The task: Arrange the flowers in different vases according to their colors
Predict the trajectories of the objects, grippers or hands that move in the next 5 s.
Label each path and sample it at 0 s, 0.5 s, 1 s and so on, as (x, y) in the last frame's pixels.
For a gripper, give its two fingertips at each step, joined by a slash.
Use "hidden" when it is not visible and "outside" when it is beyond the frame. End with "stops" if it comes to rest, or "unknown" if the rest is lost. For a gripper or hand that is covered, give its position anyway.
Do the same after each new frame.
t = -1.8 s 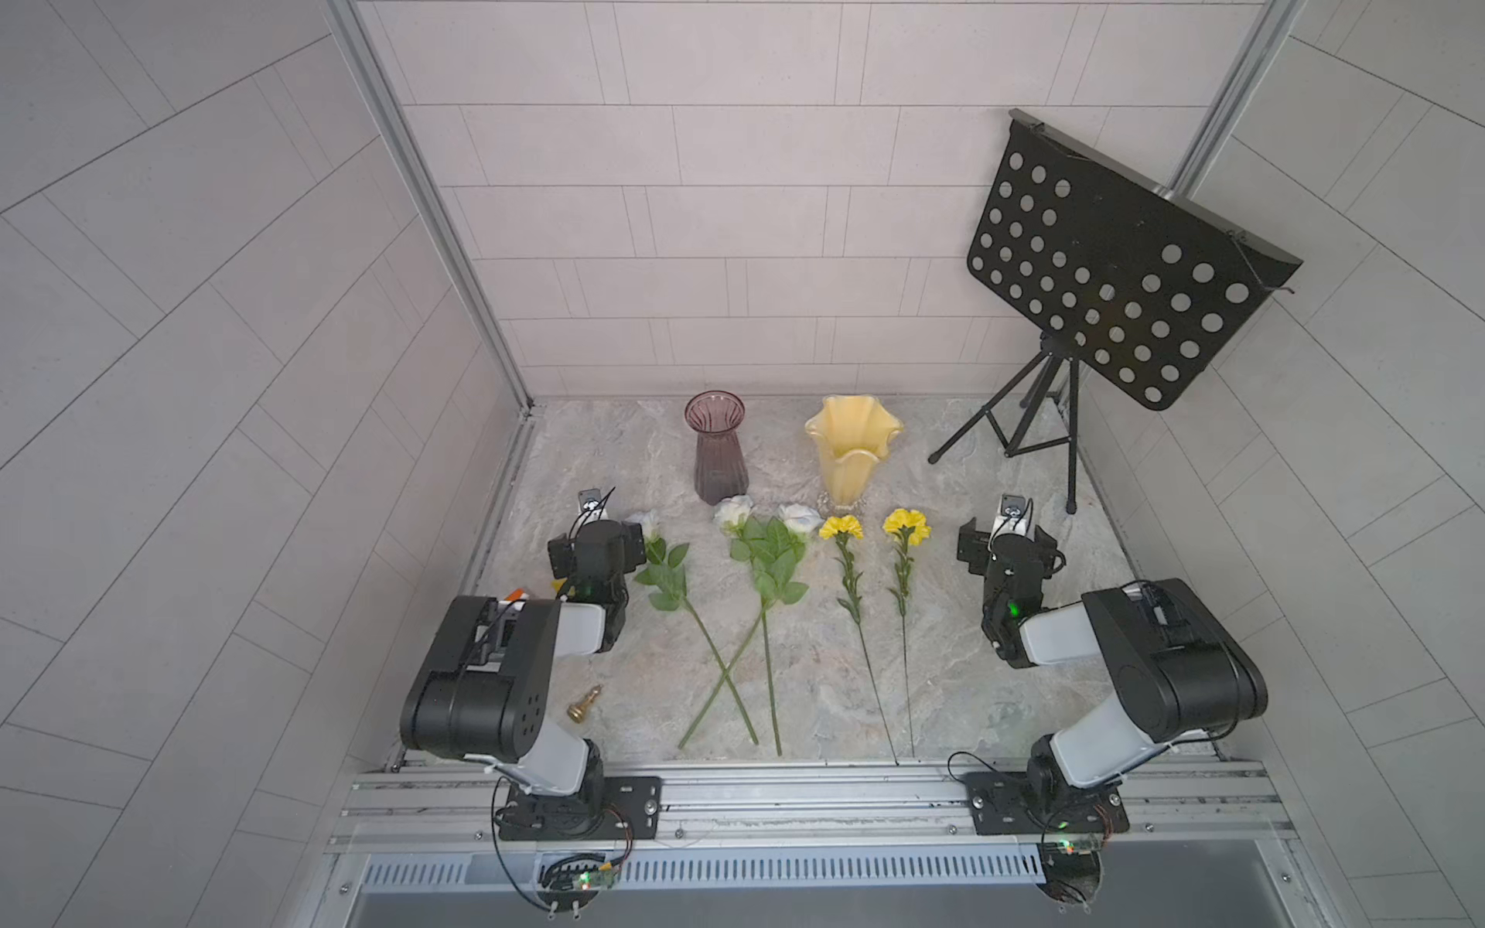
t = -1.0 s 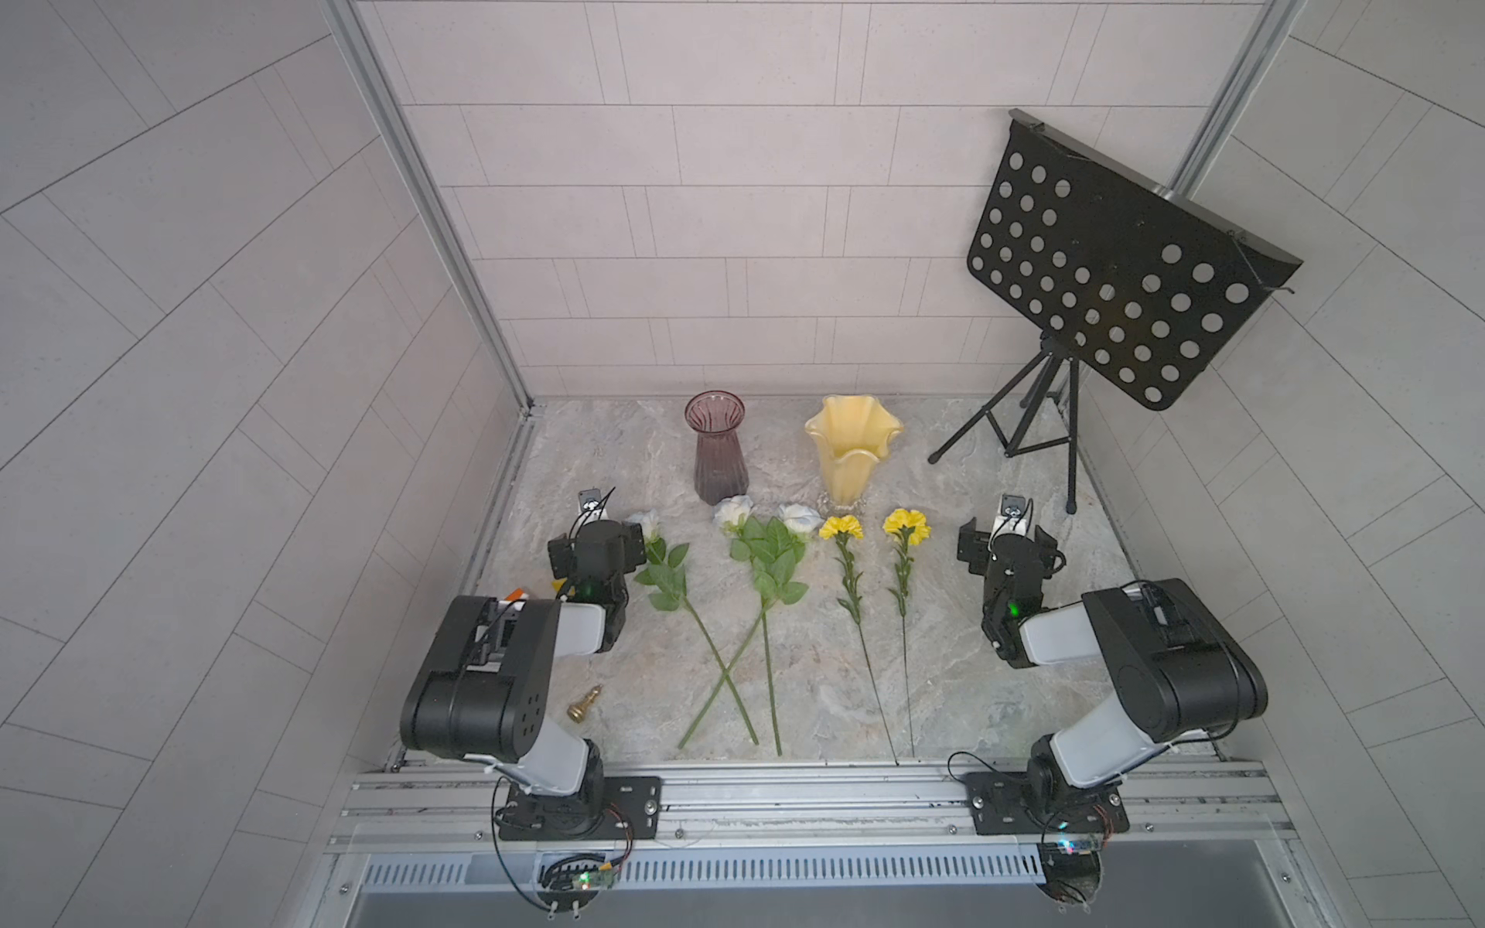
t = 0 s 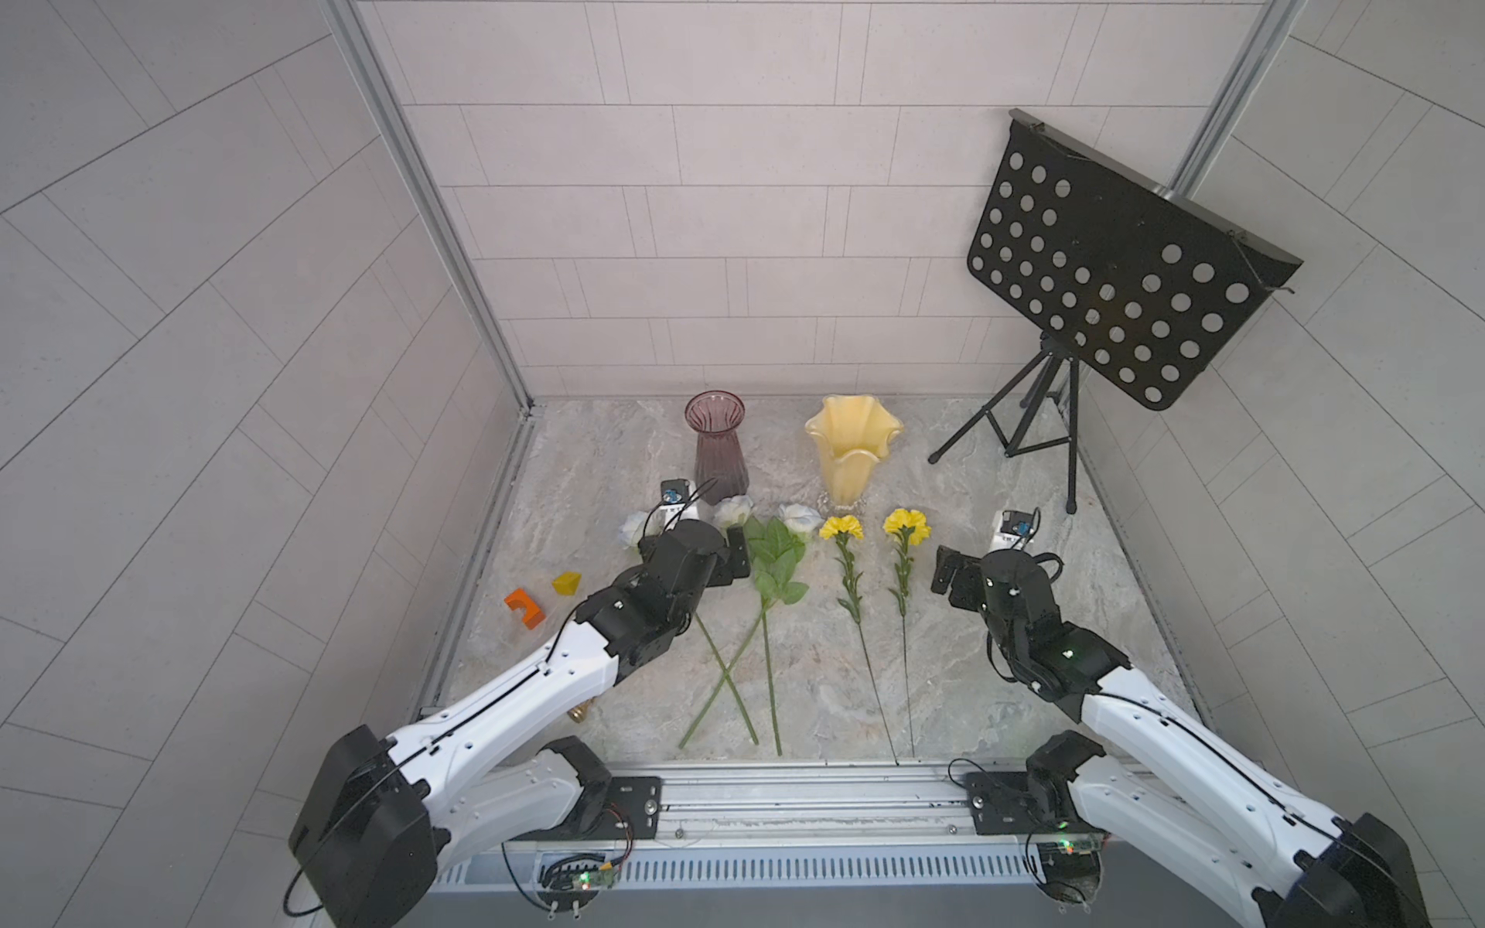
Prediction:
yellow carnation: (903, 603) (903, 603) (903, 603) (903, 603) (903, 603) (914, 581) (963, 416) (914, 325) (859, 319) (837, 380) (824, 380)
left gripper: (647, 536)/(740, 527) (626, 571)/(710, 537) (635, 575)/(717, 538) (650, 567)/(735, 539) (646, 570)/(732, 544) (617, 586)/(698, 545) (670, 576)/(756, 566) (687, 570)/(778, 571) (688, 569)/(780, 568) (675, 571)/(765, 560) (629, 575)/(716, 541)
right gripper: (940, 548)/(1030, 557) (965, 549)/(1052, 575) (954, 578)/(1029, 582) (919, 609)/(977, 590) (895, 613)/(930, 606) (908, 598)/(923, 595) (942, 468)/(953, 469) (892, 394)/(904, 395) (845, 373)/(856, 373) (845, 397)/(870, 398) (888, 458)/(965, 452)

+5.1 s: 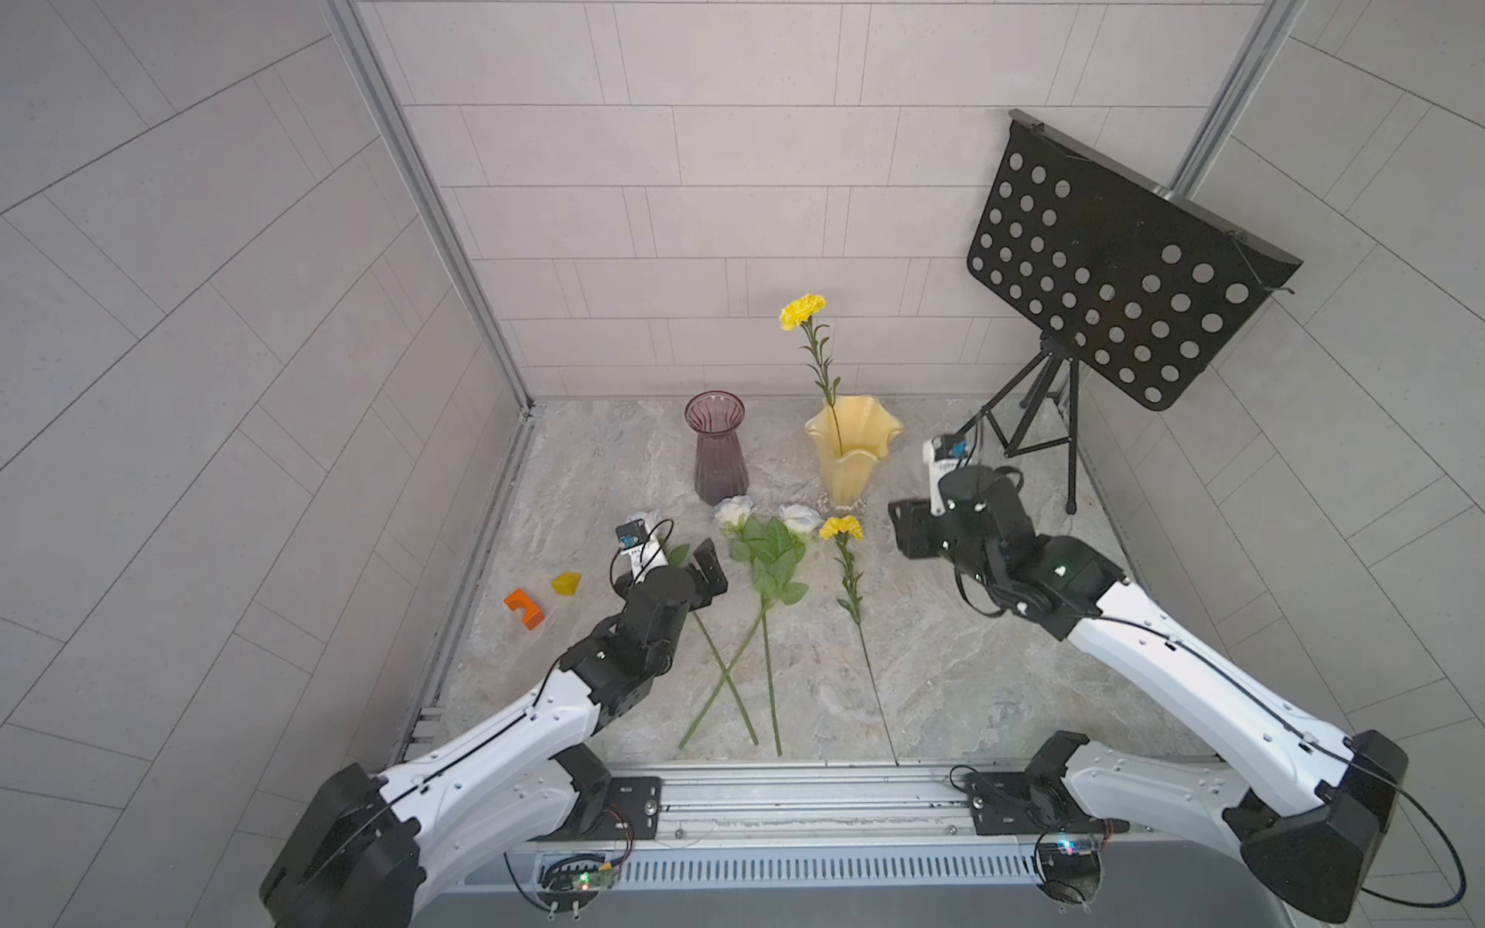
yellow carnation: (856, 612) (856, 612) (856, 612) (855, 612) (856, 617) (882, 526) (934, 391) (942, 280) (893, 320) (880, 348) (878, 365)
left gripper: (622, 580)/(708, 538) (634, 582)/(722, 550) (636, 582)/(724, 550) (642, 579)/(730, 551) (647, 573)/(736, 550) (653, 572)/(744, 554) (689, 566)/(782, 569) (705, 562)/(798, 572) (698, 563)/(791, 563) (655, 579)/(741, 559) (605, 597)/(681, 555)
right gripper: (893, 508)/(970, 494) (845, 629)/(896, 606) (838, 638)/(879, 622) (845, 631)/(869, 622) (854, 631)/(868, 626) (884, 564)/(897, 561) (918, 445)/(930, 448) (909, 337)/(921, 342) (870, 374)/(881, 377) (837, 451)/(865, 450) (806, 530)/(856, 526)

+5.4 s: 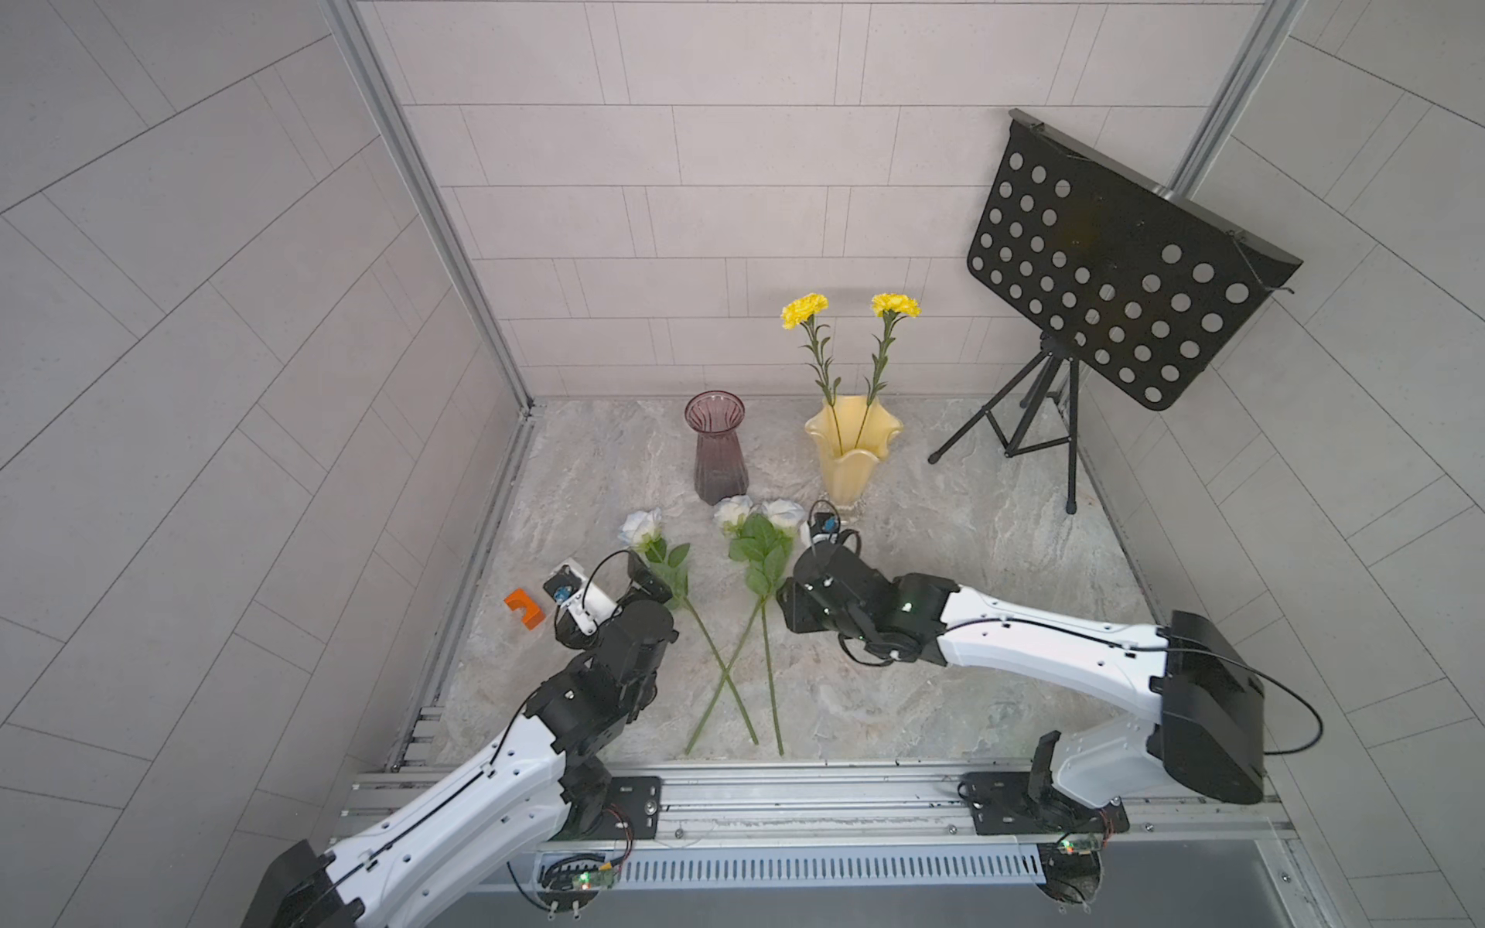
white rose: (754, 606) (754, 606) (754, 606) (742, 606) (738, 606) (733, 548) (733, 371) (712, 251) (702, 290) (691, 329) (693, 364)
left gripper: (564, 612)/(634, 552) (554, 616)/(626, 550) (552, 617)/(624, 550) (552, 617)/(624, 550) (552, 617)/(627, 550) (564, 610)/(640, 552) (615, 580)/(705, 550) stops
right gripper: (782, 594)/(849, 587) (739, 625)/(789, 624) (729, 633)/(762, 633) (733, 624)/(745, 624) (733, 629)/(745, 629) (740, 599)/(752, 599) (747, 457)/(759, 455) (719, 332)/(731, 332) (712, 362)/(724, 361) (704, 393)/(716, 391) (694, 406)/(739, 391)

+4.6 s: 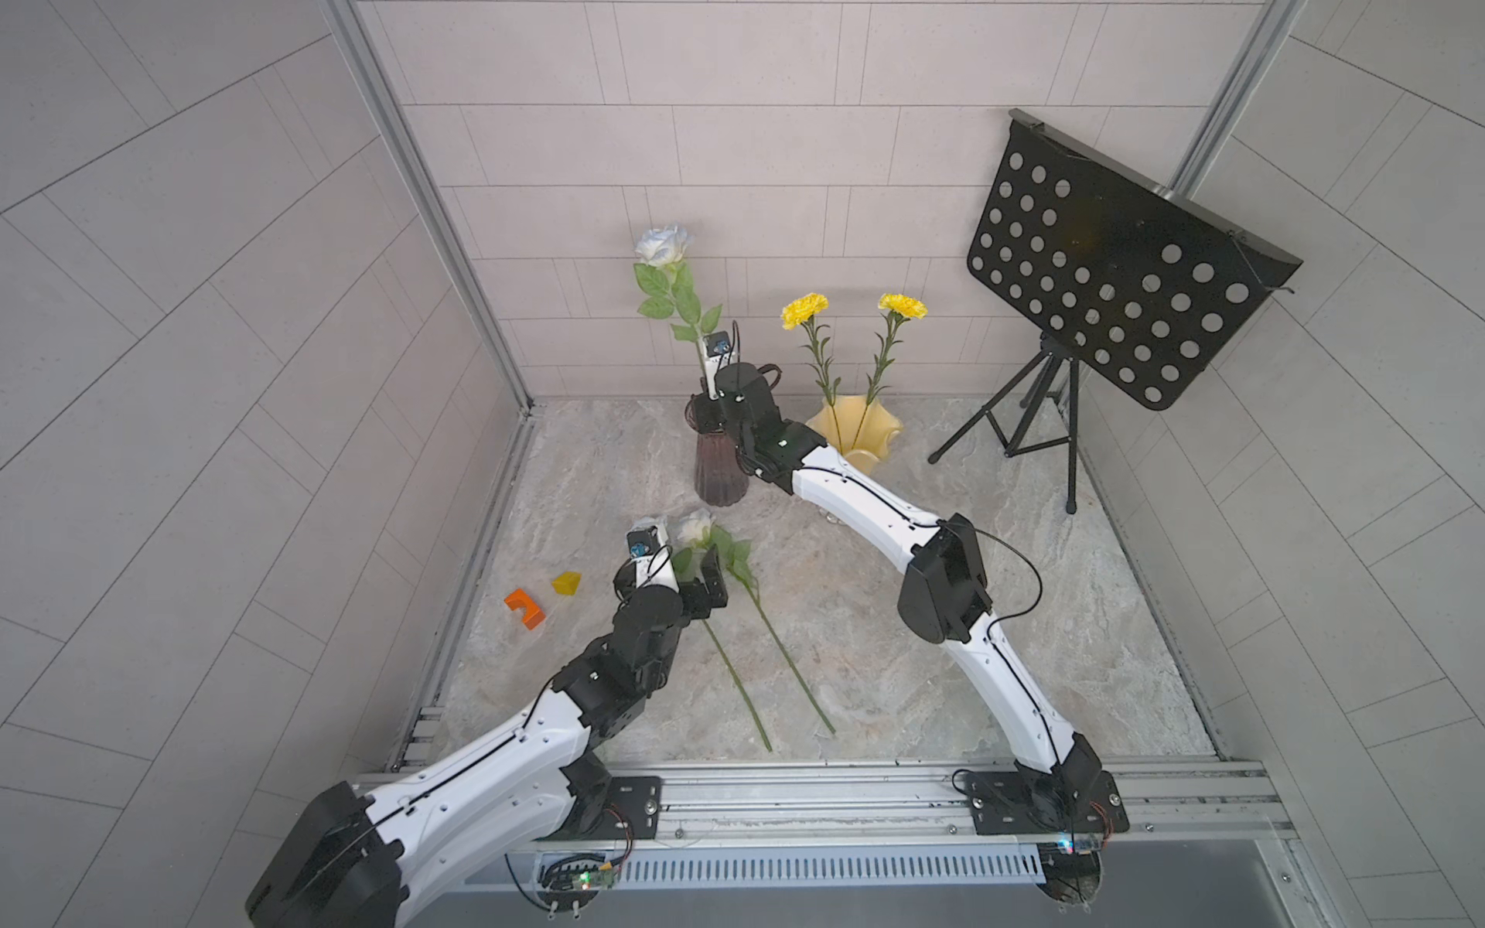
white rose: (689, 336) (694, 371) stops
white rose: (752, 601) (752, 601) (752, 601) (752, 601) (752, 602) (752, 602) (752, 603) (766, 557) (780, 459) (759, 339) (732, 266)
left gripper: (624, 573)/(715, 548) (617, 578)/(708, 545) (573, 606)/(659, 559) (564, 625)/(652, 579) (562, 628)/(651, 581) (559, 629)/(649, 583) (557, 631)/(647, 585) (557, 631)/(647, 585) (592, 606)/(684, 585) (622, 585)/(715, 573) (605, 595)/(700, 575)
right gripper: (703, 399)/(715, 397) (691, 408)/(745, 390) (763, 459)/(828, 436) (755, 620)/(798, 597) (755, 625)/(787, 607) (756, 619)/(778, 606) (756, 612)/(768, 606) (775, 578)/(787, 571) (796, 499)/(807, 496) (768, 394)/(780, 394) (732, 315)/(743, 317)

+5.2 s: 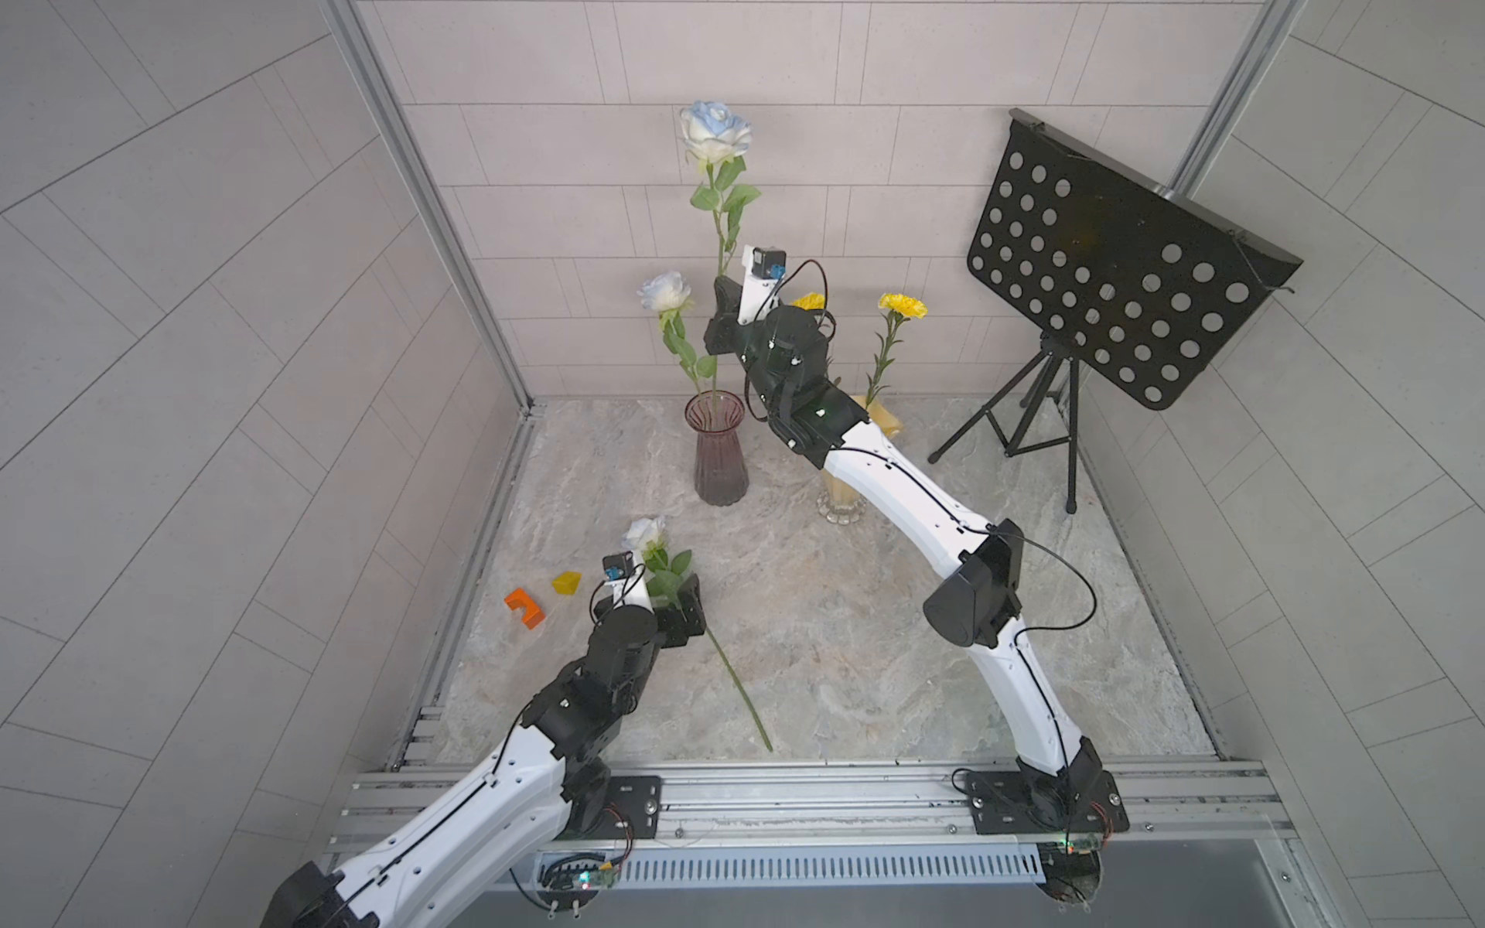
white rose: (722, 237) (726, 309) (722, 364) stops
white rose: (694, 612) (694, 612) (694, 612) (694, 612) (694, 612) (694, 612) (698, 609) (735, 556) (789, 459) (795, 338) (752, 258)
left gripper: (599, 599)/(694, 575) (603, 596)/(698, 575) (592, 601)/(687, 573) (547, 635)/(624, 572) (524, 654)/(594, 580) (524, 654)/(594, 580) (524, 654)/(594, 580) (544, 638)/(624, 578) (584, 607)/(680, 576) (630, 577)/(726, 577) (617, 587)/(714, 575)
right gripper: (717, 283)/(729, 285) (724, 339)/(736, 339) (722, 371)/(756, 374) (745, 425)/(809, 419) (719, 617)/(766, 586) (699, 637)/(728, 618) (707, 629)/(723, 618) (750, 582)/(761, 575) (804, 498)/(816, 495) (793, 389)/(805, 391) (744, 313)/(755, 314)

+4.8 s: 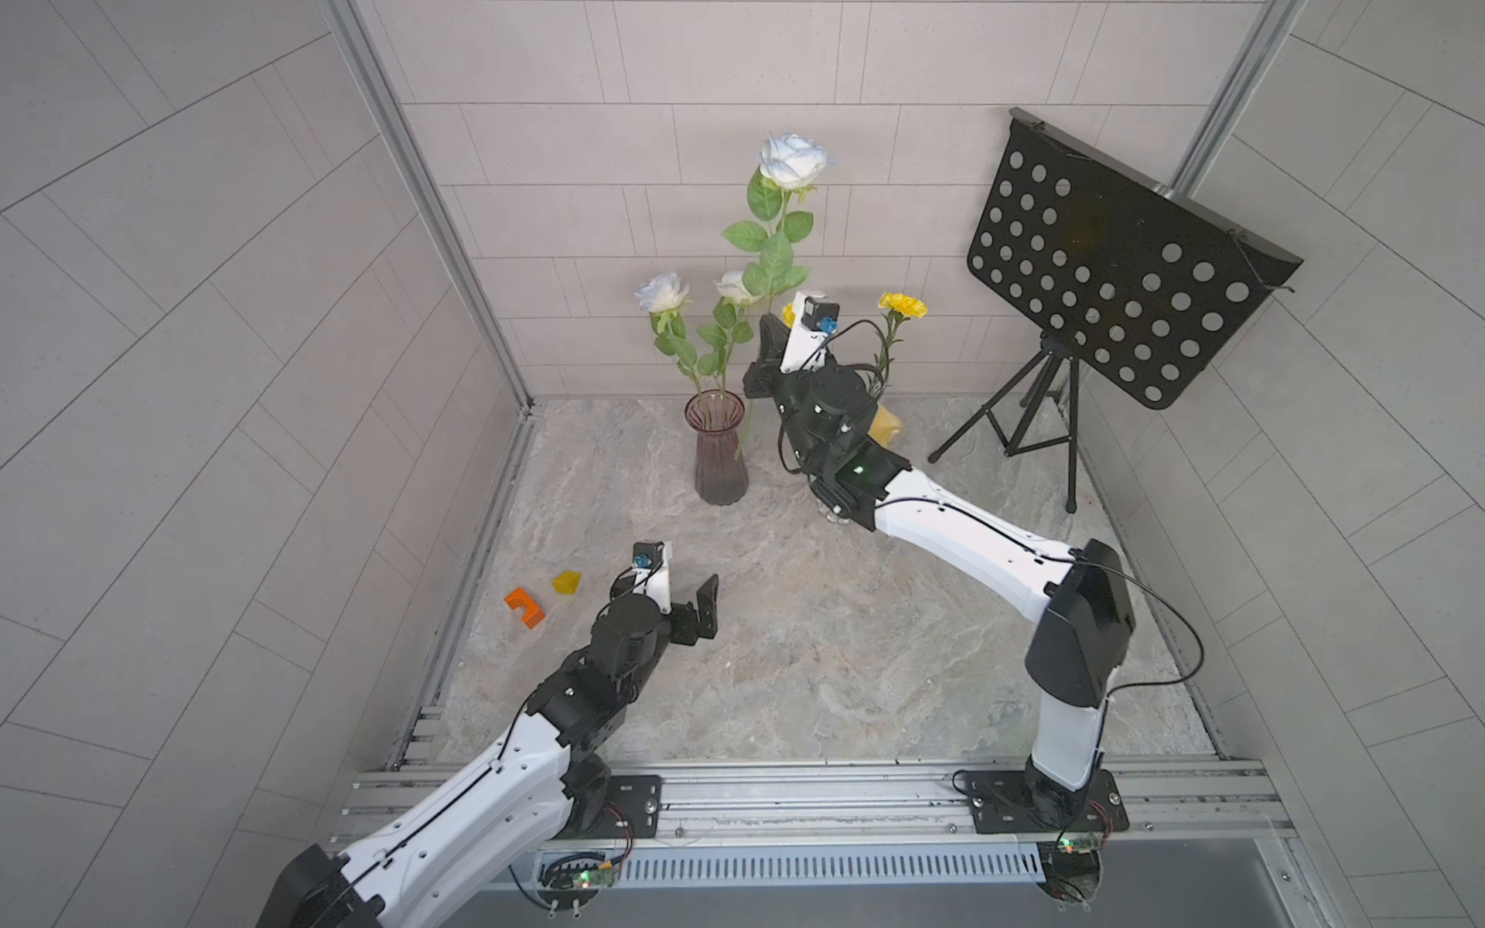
white rose: (773, 260) (729, 255) (732, 326) (736, 372) stops
left gripper: (617, 585)/(715, 573) (617, 589)/(712, 578) (616, 588)/(711, 576) (614, 586)/(709, 573) (624, 577)/(719, 571) (630, 573)/(726, 572) (625, 575)/(723, 572) (624, 575)/(721, 570) (618, 577)/(712, 567) (613, 549)/(704, 536) (582, 522)/(666, 510)
right gripper: (763, 320)/(775, 322) (722, 304)/(733, 304) (719, 355)/(735, 355) (719, 373)/(761, 382) (767, 428)/(847, 433) (853, 507)/(939, 495) (921, 522)/(1003, 511) (953, 519)/(1034, 517) (962, 516)/(1042, 523) (969, 519)/(1051, 530) (970, 522)/(1053, 534)

